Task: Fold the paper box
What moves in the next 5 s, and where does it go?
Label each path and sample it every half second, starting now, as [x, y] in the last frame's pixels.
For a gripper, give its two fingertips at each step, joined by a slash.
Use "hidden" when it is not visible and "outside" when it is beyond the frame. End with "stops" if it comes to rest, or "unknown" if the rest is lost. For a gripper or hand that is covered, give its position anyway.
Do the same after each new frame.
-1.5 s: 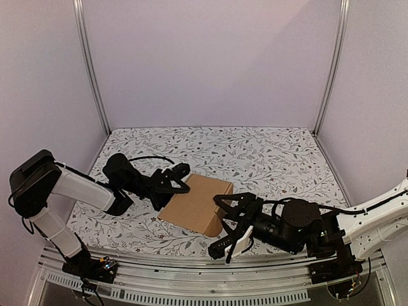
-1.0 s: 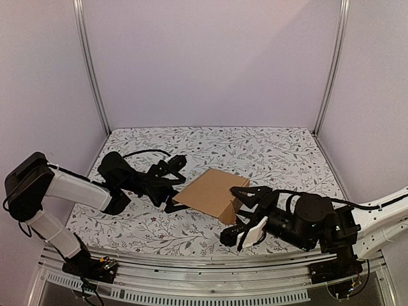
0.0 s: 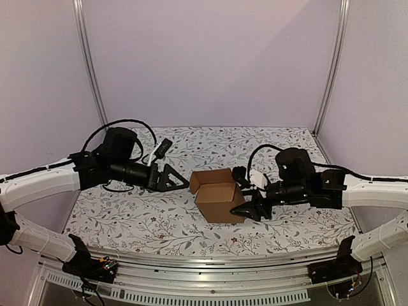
brown cardboard box: [218, 197] [213, 198] [208, 198] [208, 199] [209, 201] [209, 201] [210, 202] [210, 203] [210, 209] [211, 206] [212, 203]
robot's left gripper: [177, 187]/[189, 185] [179, 187]/[188, 190] [185, 192]/[187, 192] [186, 187]/[188, 187] [183, 182]/[186, 183] [186, 186]/[190, 187] [188, 186]/[188, 186] [191, 187]/[191, 187] [192, 199]/[192, 199] [191, 208]/[191, 208] [183, 189]/[200, 194]
robot's right gripper: [231, 210]/[235, 193] [223, 215]/[225, 199] [220, 213]/[223, 196] [219, 213]/[223, 197] [220, 216]/[224, 200] [219, 215]/[224, 199] [219, 216]/[224, 200] [218, 217]/[225, 201] stops

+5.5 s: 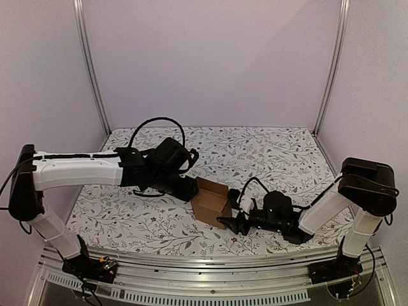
robot's left gripper: [186, 188]/[197, 192] [191, 184]/[197, 186] [196, 184]/[196, 184] [196, 185]/[196, 185] [195, 187]/[195, 187] [194, 191]/[194, 191] [193, 191]/[193, 191] [194, 191]/[194, 191] [196, 191]/[196, 191] [200, 193]/[200, 193] [201, 194]/[201, 194]
robot's right gripper: [218, 218]/[226, 204] [218, 218]/[226, 204] [218, 218]/[226, 204] [218, 218]/[226, 204] [218, 217]/[226, 204] [218, 217]/[229, 201] [220, 211]/[234, 191] [233, 198]/[248, 180] [238, 199]/[257, 184] [237, 192]/[250, 184] [233, 197]/[244, 190]

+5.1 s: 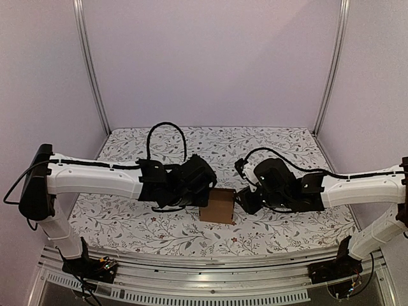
brown cardboard box: [217, 206] [219, 206] [219, 206] [218, 208] [219, 208] [218, 208] [217, 208] [220, 208] [226, 208] [228, 207] [228, 204]
robot's left gripper: [200, 195]/[200, 195] [201, 196]/[201, 196] [202, 197]/[202, 197] [201, 197]/[201, 197] [201, 198]/[201, 198] [201, 199]/[201, 199] [201, 200]/[201, 200] [204, 202]/[204, 202] [209, 203]/[209, 203] stops
robot's right gripper: [234, 198]/[243, 192] [238, 197]/[238, 197] [238, 198]/[238, 198] [235, 200]/[235, 200] [235, 200]/[235, 200] [234, 200]/[234, 200] [233, 202]/[233, 202] [232, 204]/[237, 203] [234, 197]/[245, 193] [234, 175]/[234, 175] [229, 197]/[229, 197]

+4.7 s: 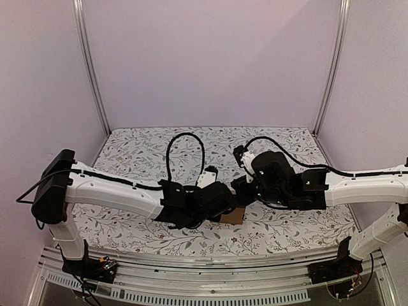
brown cardboard box: [229, 207] [227, 203] [224, 203] [222, 203] [223, 202] [224, 201] [224, 201] stops
robot's left gripper: [212, 202]/[212, 202] [204, 201]/[216, 204] [201, 211]/[218, 218] [216, 203]/[216, 203] [221, 192]/[221, 192] [221, 202]/[221, 202] [221, 202]/[221, 202] [217, 209]/[217, 209] [216, 209]/[216, 209] [216, 186]/[216, 186] [212, 192]/[212, 192]
robot's right gripper: [232, 184]/[232, 184] [229, 195]/[229, 195] [228, 193]/[228, 193] [226, 194]/[227, 194] [226, 194]/[226, 194] [228, 195]/[228, 195] [238, 168]/[238, 168] [235, 186]/[235, 186] [232, 168]/[232, 168] [229, 185]/[229, 185] [229, 186]/[229, 186]

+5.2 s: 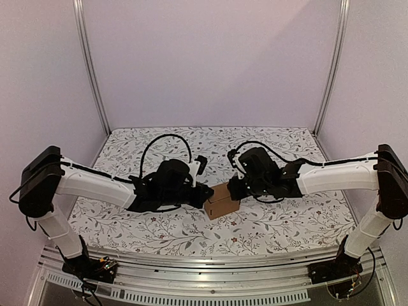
brown cardboard box: [221, 200] [222, 201] [222, 200] [222, 200] [221, 200] [210, 201] [209, 202] [212, 205] stops
robot's left gripper: [212, 192]/[212, 192] [210, 194]/[210, 194] [198, 164]/[205, 165] [201, 173]/[201, 173] [213, 185]/[213, 185] [202, 190]/[202, 190] [204, 194]/[204, 194] [219, 195]/[219, 195] [218, 191]/[219, 191] [189, 166]/[214, 172] [156, 143]/[184, 146]
robot's right gripper: [229, 186]/[229, 186] [229, 183]/[229, 183] [236, 170]/[238, 169] [249, 191]/[249, 191] [235, 201]/[235, 201] [220, 200]/[220, 200] [219, 207]/[219, 207] [227, 211]/[227, 211] [239, 209]/[241, 209] [241, 183]/[264, 180] [268, 148]/[293, 148]

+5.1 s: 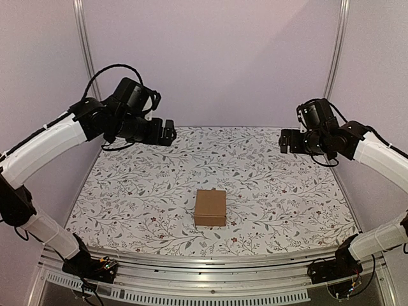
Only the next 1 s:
robot's left gripper: [148, 135]/[175, 137] [110, 128]/[138, 130] [105, 131]/[131, 136]
robot's right gripper: [280, 142]/[306, 144] [312, 136]/[338, 140] [315, 143]/[342, 145]

